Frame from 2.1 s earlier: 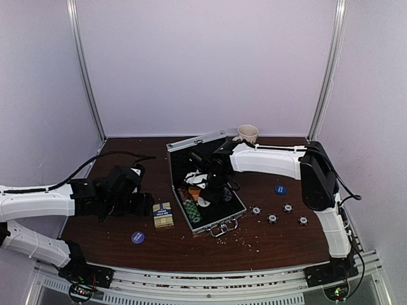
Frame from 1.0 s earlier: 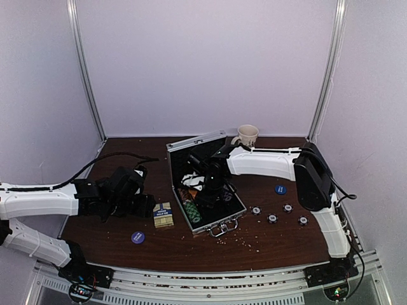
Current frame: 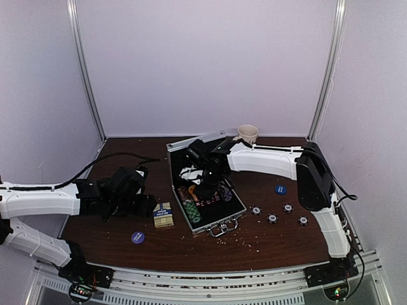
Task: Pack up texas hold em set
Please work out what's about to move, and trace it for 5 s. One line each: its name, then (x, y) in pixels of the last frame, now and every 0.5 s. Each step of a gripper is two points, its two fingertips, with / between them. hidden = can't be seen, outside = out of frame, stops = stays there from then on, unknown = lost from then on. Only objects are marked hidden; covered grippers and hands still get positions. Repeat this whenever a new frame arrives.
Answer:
blue blind button: (280, 189) (280, 189) (280, 189) (280, 189) (280, 189) (280, 189) (280, 189) (280, 191) (265, 197) (261, 199) (260, 199)
robot's right gripper: (201, 197)/(206, 188) (193, 185)/(198, 177) (194, 194)/(201, 182) (207, 196)/(215, 182) (264, 197)/(273, 187) (271, 190)/(285, 184) (273, 192)/(286, 186) (273, 196)/(285, 189) (257, 203)/(268, 194) (257, 199)/(269, 190) (254, 203)/(266, 194)

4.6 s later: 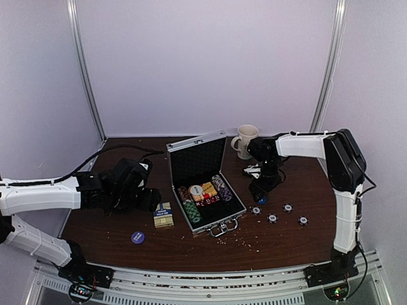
blue blind button: (261, 199) (260, 199) (260, 195) (259, 192) (239, 191) hidden hidden hidden (209, 189) stops
robot's left gripper: (143, 194)/(160, 198) (143, 194)/(160, 198) (143, 194)/(160, 198) (143, 193)/(160, 197) (141, 193)/(159, 197) (135, 193)/(153, 196) (133, 194)/(151, 196) (133, 195)/(151, 198) (134, 196)/(152, 199) (143, 198)/(161, 202) (146, 197)/(163, 201)
robot's right gripper: (256, 201)/(267, 192) (254, 204)/(265, 194) (255, 202)/(262, 196) (257, 197)/(264, 190) (232, 194)/(239, 186) (206, 188)/(212, 180) (207, 192)/(214, 183) (207, 194)/(215, 183) (222, 195)/(231, 182) (266, 211)/(273, 199) (271, 220)/(278, 208)

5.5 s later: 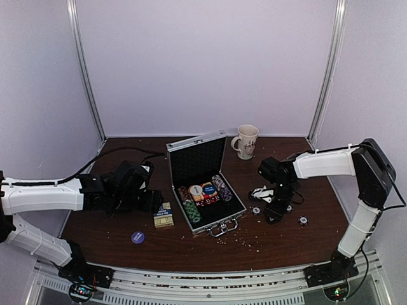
purple poker chip: (272, 219) (272, 219) (261, 199) (234, 193) (231, 198) hidden hidden (228, 204) stops
robot's left gripper: (146, 196)/(163, 200) (146, 196)/(163, 200) (146, 196)/(163, 200) (145, 195)/(162, 198) (144, 194)/(162, 196) (144, 193)/(161, 196) (143, 195)/(161, 198) (143, 195)/(161, 198) (152, 199)/(168, 202) (207, 186)/(220, 188) (204, 197)/(218, 201)
robot's right gripper: (270, 222)/(275, 213) (270, 222)/(274, 215) (259, 203)/(264, 196) (227, 191)/(233, 184) (225, 198)/(232, 192) (226, 204)/(232, 198) (224, 206)/(233, 197) (226, 202)/(237, 191) (247, 200)/(255, 191) (252, 200)/(259, 193) (238, 217)/(244, 210)

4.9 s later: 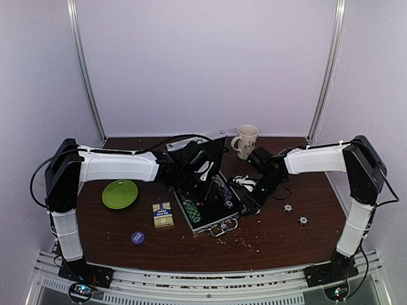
purple poker chip: (228, 204) (221, 210) (220, 211) (220, 211) (221, 212) (223, 212) hidden hidden (212, 211) stops
robot's left gripper: (205, 197)/(219, 200) (199, 202)/(211, 205) (211, 209)/(220, 211) (215, 208)/(223, 209) (216, 211)/(221, 212) (220, 211)/(222, 212) (220, 204)/(221, 205) (215, 199)/(217, 202) (209, 197)/(216, 204) (208, 204)/(219, 211) (207, 210)/(217, 216)
robot's right gripper: (240, 215)/(246, 209) (233, 228)/(237, 220) (252, 205)/(257, 197) (253, 205)/(259, 197) stops

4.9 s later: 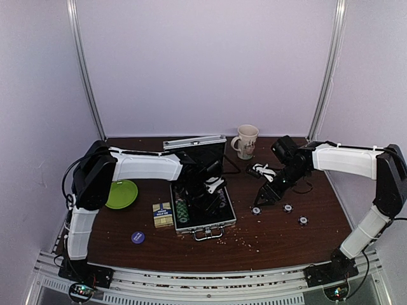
robot's left gripper: (206, 210)/(217, 216) (209, 211)/(217, 215) (211, 206)/(217, 212) (216, 200)/(221, 208) (222, 201)/(226, 210) (222, 199)/(229, 212) (220, 197)/(229, 212) (216, 195)/(226, 210) (214, 194)/(228, 213) (214, 191)/(229, 209) (209, 190)/(227, 204)

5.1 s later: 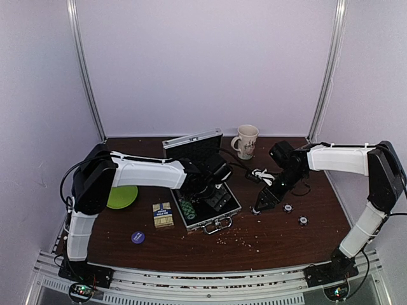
robot's left gripper: (205, 187)/(223, 202) (200, 182)/(218, 195) (190, 187)/(210, 204) (189, 190)/(208, 205) (189, 191)/(208, 206) (189, 191)/(209, 205) (189, 191)/(209, 206) (186, 192)/(206, 205) stops
robot's right gripper: (256, 209)/(261, 203) (256, 209)/(261, 203) (259, 203)/(265, 194) (254, 217)/(258, 207) (255, 216)/(259, 206) (254, 215)/(258, 207) (255, 214)/(258, 207) (251, 201)/(256, 191) (253, 214)/(259, 203) (253, 216)/(259, 207) (254, 215)/(258, 209)

